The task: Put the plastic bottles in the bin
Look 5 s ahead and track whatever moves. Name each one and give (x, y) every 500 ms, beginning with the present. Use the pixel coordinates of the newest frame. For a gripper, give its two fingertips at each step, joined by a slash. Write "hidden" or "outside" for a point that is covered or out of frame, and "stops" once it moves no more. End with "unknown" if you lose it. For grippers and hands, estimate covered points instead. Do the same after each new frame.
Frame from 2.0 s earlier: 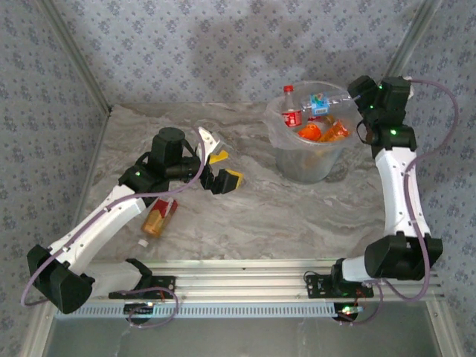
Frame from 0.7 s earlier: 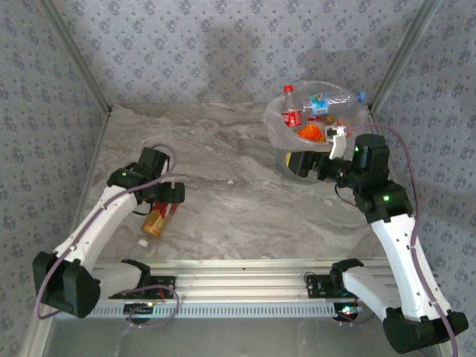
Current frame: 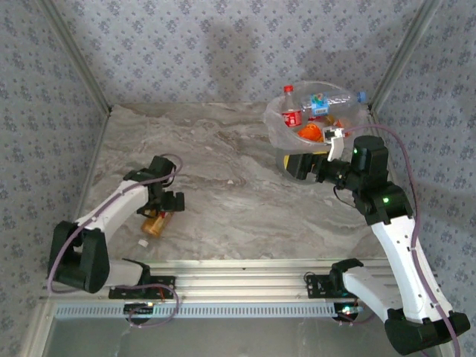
red and gold labelled bottle: (158, 219) (164, 220) (183, 209) (210, 186) (226, 174) (230, 176) (232, 174) (262, 156) (292, 130) (312, 105) (316, 109)
robot's left gripper: (150, 208)/(177, 206) (156, 211)/(178, 209) (175, 204)/(190, 201) (205, 178)/(215, 170) (221, 171)/(229, 160) (224, 172)/(231, 162) (223, 171)/(231, 159) (220, 161)/(233, 144) (217, 158)/(233, 154) (216, 166)/(233, 163) (218, 168)/(234, 165)
robot's right gripper: (286, 158)/(305, 157) (286, 161)/(306, 159) (284, 165)/(302, 163) (264, 183)/(278, 180) (232, 195)/(251, 187) (224, 190)/(243, 182) (225, 186)/(239, 181) (252, 175)/(265, 170) (296, 138)/(312, 131) (306, 120)/(323, 113) (308, 123)/(331, 112)

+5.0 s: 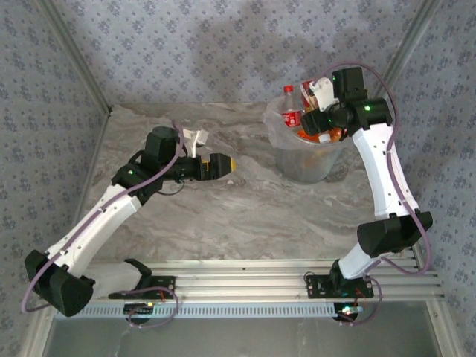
red and gold labelled bottle: (316, 108) (311, 119) (311, 126) (310, 125) (307, 123) (307, 123) (308, 123) (308, 123) (308, 123) (305, 119) (303, 117)
translucent lined bin: (312, 132) (312, 132) (312, 132) (311, 132) (309, 132) (309, 132) (309, 132) (309, 132) (309, 132) (306, 127) (305, 125)
red-capped cola bottle: (292, 112) (292, 112) (292, 112) (292, 110) (291, 108) (291, 108) (291, 108) (291, 108) (291, 108) (287, 104) (285, 102)
robot's left gripper: (218, 168)/(234, 165) (217, 170)/(234, 167) (217, 171)/(234, 168) (217, 173)/(233, 170) (215, 172)/(232, 170) (203, 160)/(223, 169) (171, 165)/(198, 172) (140, 182)/(170, 182) (132, 186)/(160, 182) (125, 183)/(153, 178) (133, 178)/(159, 175)
robot's right gripper: (308, 123)/(330, 112) (314, 132)/(342, 120) (321, 123)/(350, 118) (309, 122)/(328, 118) (305, 121)/(327, 117) (312, 133)/(343, 128) (316, 167)/(346, 165) (320, 180)/(348, 183) (325, 175)/(351, 179) (315, 171)/(340, 171) (316, 168)/(341, 168)

